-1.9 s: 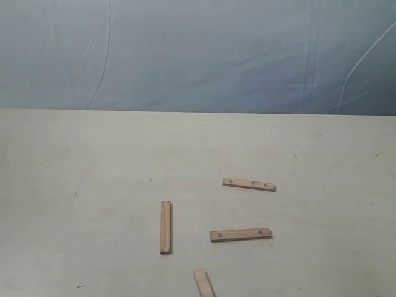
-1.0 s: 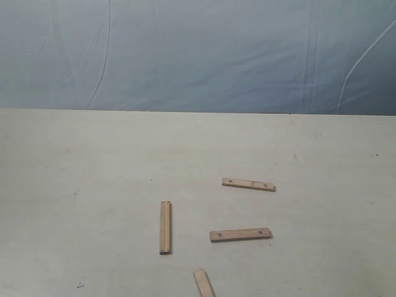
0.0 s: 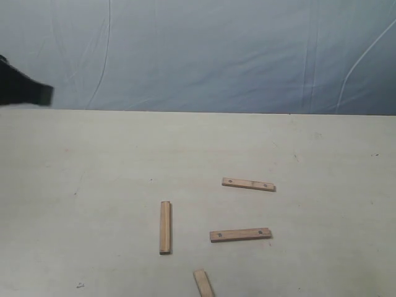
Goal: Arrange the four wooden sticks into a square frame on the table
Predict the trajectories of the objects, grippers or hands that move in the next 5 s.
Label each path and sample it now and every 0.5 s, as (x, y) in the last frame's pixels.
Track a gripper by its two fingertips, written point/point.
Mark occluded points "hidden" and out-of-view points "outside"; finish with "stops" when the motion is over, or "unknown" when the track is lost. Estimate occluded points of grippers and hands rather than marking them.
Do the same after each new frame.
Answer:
plain wooden stick: (165, 228) (165, 228) (165, 228) (165, 228) (168, 224) (184, 205) (203, 193) (223, 191) (200, 179) (162, 179) (155, 180)
wooden stick with two dots: (249, 184) (249, 184) (249, 184) (249, 184) (249, 184) (249, 184) (249, 184) (247, 181) (222, 170) (183, 169) (174, 168)
robot's left gripper: (26, 90)/(26, 90) (103, 199)/(140, 203) (142, 205)/(176, 204) (156, 216)/(187, 216) (155, 221)/(181, 223) (166, 225)/(178, 227) (205, 176)/(216, 176) (222, 189)/(233, 189) (212, 188)/(223, 189) (151, 178)/(162, 178) (144, 175)/(170, 174)

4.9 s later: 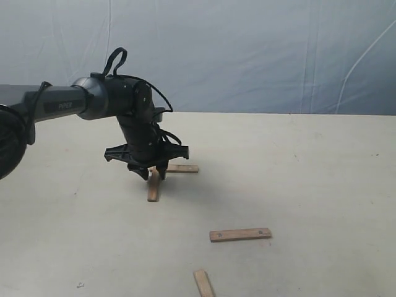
plain wooden stick: (205, 286) (205, 286) (205, 286) (205, 286) (205, 286) (205, 286) (205, 286) (205, 286) (205, 286) hidden (181, 219)
robot's left gripper: (149, 177)/(165, 177) (137, 133)/(138, 133) (46, 167)/(46, 167) outside outside outside outside outside stops
robot's right gripper: outside outside outside outside (328, 107)/(328, 107) (204, 187)/(216, 181) (211, 195)/(228, 184) (234, 249)/(261, 229) (191, 296)/(220, 277) (197, 296)/(210, 289) (171, 186)/(184, 184)

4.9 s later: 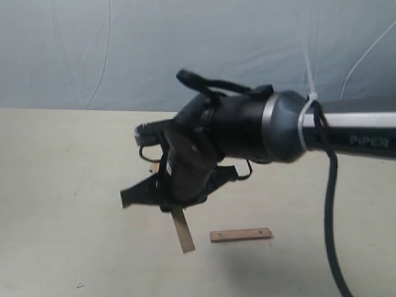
plain wooden stick: (155, 180) (155, 180) (155, 179) (157, 178) (183, 165) (220, 210) (219, 216) (209, 205) (186, 191) (173, 200) (173, 200)
wooden stick with two dots: (174, 168) (174, 168) (176, 168) (178, 168) (201, 151) (238, 192) (236, 199) (226, 191) (205, 179) (193, 188) (193, 188)
wooden stick with two dots: (241, 235) (241, 235) (241, 235) (241, 235) (241, 235) (241, 235) (241, 235) (231, 223) (205, 209) (191, 217) (191, 218)
plain wooden stick: (180, 224) (184, 201) (189, 186) (194, 182) (226, 162) (265, 207) (259, 213) (247, 206) (224, 194) (210, 202) (210, 202)
robot's right gripper: (168, 208)/(182, 204) (188, 175)/(200, 175) (184, 176)/(195, 176) (190, 173)/(201, 174) (225, 146)/(236, 144) (254, 198)/(266, 197) (249, 201)/(261, 200) (246, 204)/(257, 204) (209, 187)/(221, 189) (198, 192)/(224, 195) (300, 184)/(300, 184)

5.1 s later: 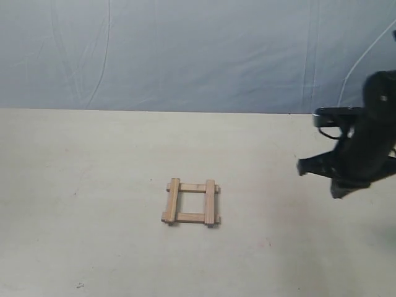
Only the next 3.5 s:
robot's right gripper: (329, 195)/(329, 195) outside outside outside outside stops

